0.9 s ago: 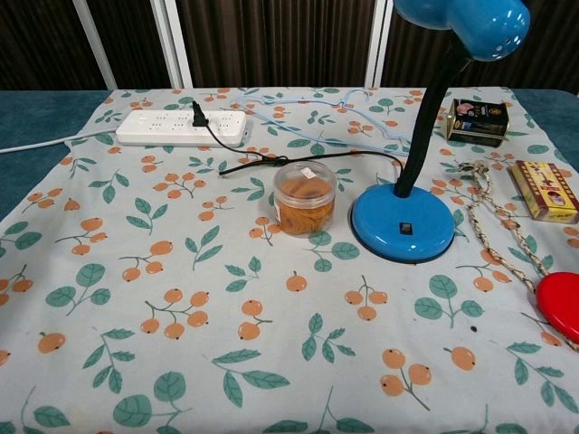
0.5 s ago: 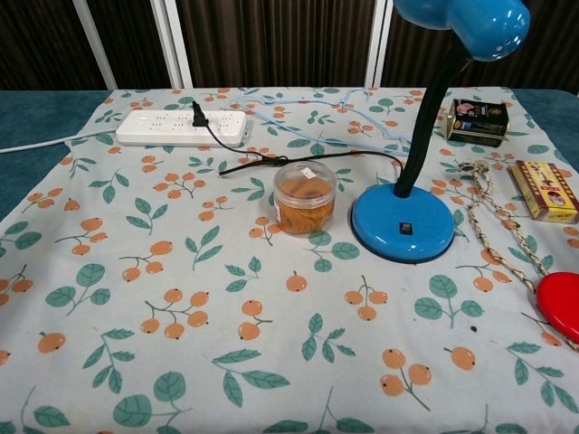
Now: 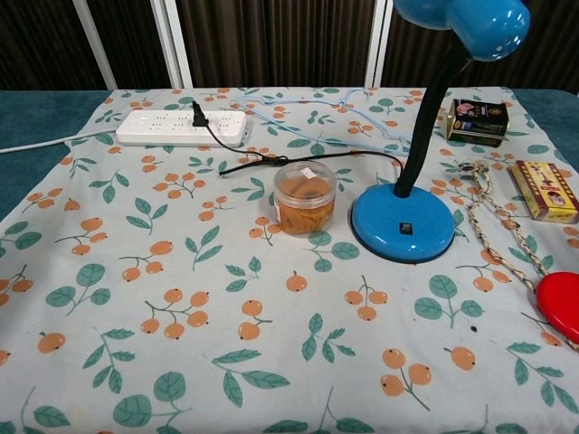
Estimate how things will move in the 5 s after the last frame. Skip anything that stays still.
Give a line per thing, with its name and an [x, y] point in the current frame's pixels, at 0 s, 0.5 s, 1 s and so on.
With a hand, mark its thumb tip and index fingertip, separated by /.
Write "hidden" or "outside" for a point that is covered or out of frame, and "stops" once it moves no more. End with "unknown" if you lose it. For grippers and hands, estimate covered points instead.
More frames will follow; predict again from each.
five-fingered robot hand: outside outside [524, 258]/[473, 193] [489, 265]/[442, 205] [457, 272]/[412, 217] [450, 277]/[403, 224] [451, 282]/[402, 228] [451, 280]/[402, 227] [464, 245]/[423, 190] [574, 150]/[534, 130] outside

